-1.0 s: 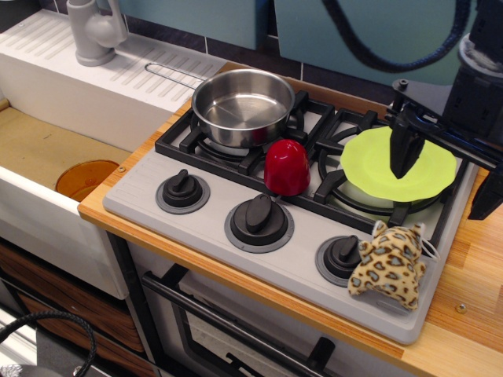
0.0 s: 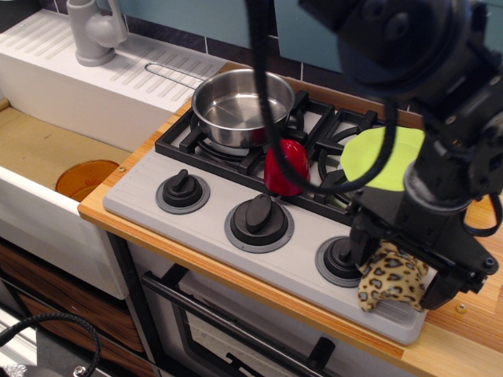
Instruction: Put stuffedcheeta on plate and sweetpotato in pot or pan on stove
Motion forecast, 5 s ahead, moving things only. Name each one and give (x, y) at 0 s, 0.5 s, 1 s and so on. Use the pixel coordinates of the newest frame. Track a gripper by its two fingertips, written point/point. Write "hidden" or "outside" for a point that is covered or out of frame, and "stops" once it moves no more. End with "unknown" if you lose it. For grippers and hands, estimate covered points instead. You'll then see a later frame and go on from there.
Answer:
stuffed cheetah toy: (394, 271) (395, 272) (409, 256) (404, 189) (399, 121) (404, 113) (409, 138) (402, 150) stops
black robot gripper: (358, 264)/(428, 308) (367, 270)/(423, 305) (385, 258)/(435, 291) (382, 192)/(429, 221) (379, 127)/(422, 152) (381, 116)/(430, 145) (382, 133)/(439, 167) (377, 128)/(435, 164) (368, 97)/(427, 134) (345, 94)/(402, 130) (319, 99)/(373, 138)

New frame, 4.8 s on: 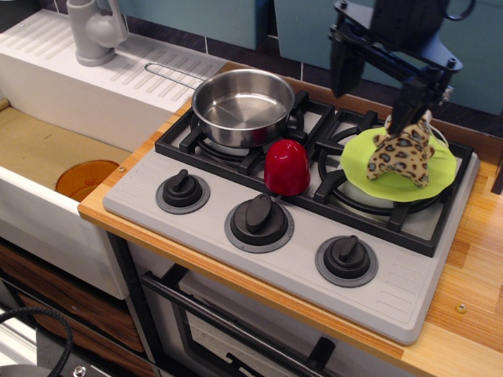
red toy sweet potato: (287, 167) (287, 167) (287, 167) (287, 167) (287, 167) (286, 167) (284, 167) (280, 158) (269, 70) (255, 47) (247, 82)
black robot gripper: (338, 96)/(394, 134) (293, 106)/(345, 146) (260, 120)/(312, 163) (258, 135)/(309, 175) (260, 137)/(310, 175) (260, 155)/(309, 186) (256, 167)/(304, 194) (251, 157)/(300, 185) (244, 68)/(290, 97) (232, 46)/(274, 73) (225, 69)/(264, 98)

